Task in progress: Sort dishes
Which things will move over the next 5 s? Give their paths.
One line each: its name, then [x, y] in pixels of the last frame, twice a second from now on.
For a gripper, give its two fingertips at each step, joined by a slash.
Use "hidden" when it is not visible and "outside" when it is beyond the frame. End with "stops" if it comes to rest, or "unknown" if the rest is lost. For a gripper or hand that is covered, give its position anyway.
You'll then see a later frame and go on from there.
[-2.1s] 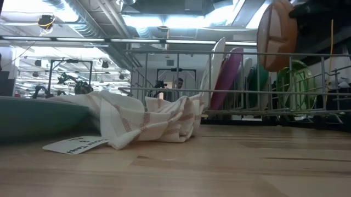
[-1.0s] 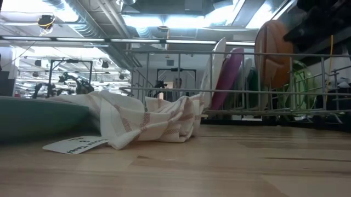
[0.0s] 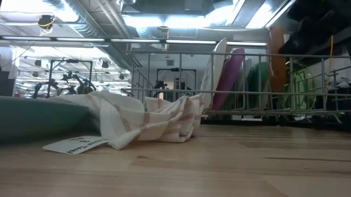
orange divided plate: [277, 60] [279, 59] [279, 59] [279, 59] [278, 60] [274, 59] [270, 46] [271, 43] [271, 49] [271, 60] [271, 68]
robot's left gripper: outside outside outside [237, 5]/[242, 3] [242, 18]/[247, 16] [248, 14]/[253, 12] stops
robot's right gripper: [277, 54]/[275, 56] [276, 58]/[273, 60] [276, 57]/[273, 60] [276, 57]/[273, 60] [276, 57]/[274, 60] [276, 56]/[275, 57] [279, 34]/[279, 35] [282, 34]/[282, 34] [283, 41]/[282, 41] [281, 47]/[281, 48] [281, 51]/[279, 53]

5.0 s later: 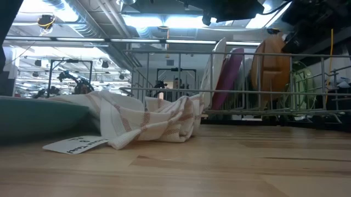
orange divided plate: [271, 68] [274, 73] [276, 76] [277, 78] [279, 81] stops
robot's left gripper: [248, 17]/[254, 12] [248, 17]/[254, 12] [248, 16]/[254, 13] [248, 16]/[254, 13] [248, 16]/[254, 13] [248, 16]/[254, 13] [247, 8]/[252, 5] [187, 10]/[185, 3] [75, 27]/[68, 15] outside outside
robot's right gripper: [281, 51]/[279, 53] [284, 53]/[283, 56] [295, 64]/[294, 66] [291, 63]/[291, 67] [293, 63]/[292, 70] [316, 57]/[313, 64] [314, 41]/[312, 50] [308, 15]/[303, 29] [305, 1]/[298, 16] outside outside

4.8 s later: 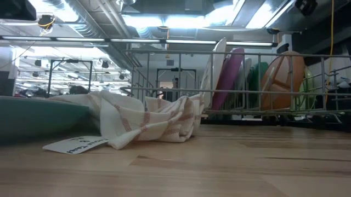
white plastic plate: hidden hidden hidden hidden hidden [38, 53] [79, 17] [134, 4] [160, 2] [186, 1] [201, 2]

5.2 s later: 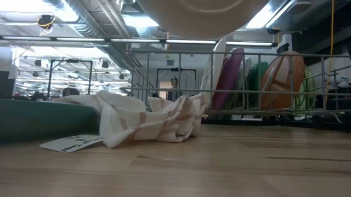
white plastic plate: [203, 3] [202, 7] [194, 2] [223, 1] [257, 5] [263, 18] [259, 34] [260, 51] [261, 63] [262, 70] [264, 68]
robot's left gripper: outside outside outside outside [129, 37]/[129, 36] [144, 54]/[144, 53] [147, 51]/[146, 49] stops
robot's right gripper: outside outside outside outside outside outside [260, 3]/[261, 4] [258, 15]/[258, 17] [259, 28]/[259, 29] [255, 41]/[256, 44] [253, 40]/[257, 47]

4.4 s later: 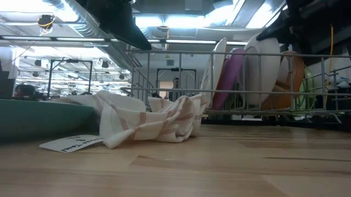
white plastic plate: [262, 70] [264, 69] [266, 67] [263, 74] [254, 78] stops
teal plate: [33, 119] [33, 119] [33, 119] [33, 119] [33, 119] [33, 119] [33, 119] [33, 119] [34, 118] [38, 107] [43, 119]
robot's left gripper: [147, 51]/[146, 49] [147, 51]/[146, 49] [147, 51]/[146, 50] [147, 52]/[146, 50] [147, 52]/[146, 50] [145, 49]/[144, 47] [107, 2]/outside outside outside outside outside
robot's right gripper: [256, 39]/[256, 41] [253, 41]/[257, 47] [258, 26]/[260, 35] [263, 35]/[266, 41] [263, 39]/[267, 44] [262, 4]/[265, 11] outside [223, 2]/[217, 14] [216, 17]/[211, 28] stops

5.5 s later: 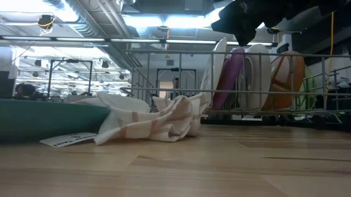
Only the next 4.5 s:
white plate with printed logo: hidden hidden hidden [38, 102] [44, 86] [49, 65] [57, 58] [56, 58] [55, 58] [70, 52]
teal plate: [43, 119] [43, 119] [47, 112] [49, 118] [49, 118] [52, 119] [55, 119] stops
striped kitchen towel: [145, 118] [145, 118] [147, 117] [150, 117] [150, 117] [154, 116] [158, 116] stops
robot's right gripper: [216, 17]/[211, 28] [216, 17]/[211, 28] [216, 17]/[211, 28] [216, 17]/[211, 28] [215, 8]/[209, 20] outside outside [126, 7]/[122, 17] [111, 33]/[111, 38] [107, 41]/[109, 46]

